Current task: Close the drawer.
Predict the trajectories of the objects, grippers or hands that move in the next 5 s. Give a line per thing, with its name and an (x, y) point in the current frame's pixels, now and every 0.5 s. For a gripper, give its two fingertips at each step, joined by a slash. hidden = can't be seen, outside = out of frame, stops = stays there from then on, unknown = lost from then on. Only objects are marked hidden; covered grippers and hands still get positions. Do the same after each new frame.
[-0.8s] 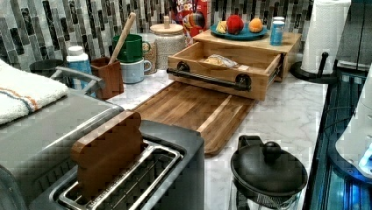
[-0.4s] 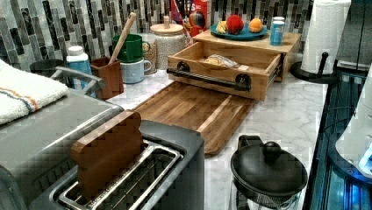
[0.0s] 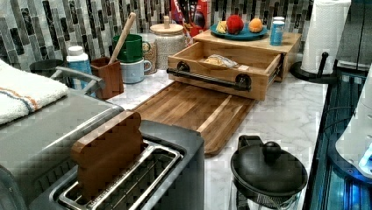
wooden drawer with black handle: (224, 70) (224, 70) (224, 70) (224, 70) (224, 70) (225, 69) (227, 67) (229, 65) (232, 63) (236, 59) (240, 56)
black robot gripper: (187, 24)/(192, 23) (180, 37)/(189, 35) (173, 51)/(186, 47) (178, 71)/(186, 67) (188, 87)/(191, 84) (194, 87)/(196, 85) (198, 84)/(200, 82) (201, 81)/(203, 79) (205, 77)/(207, 75) (210, 71)/(211, 69) (214, 64)/(216, 63)

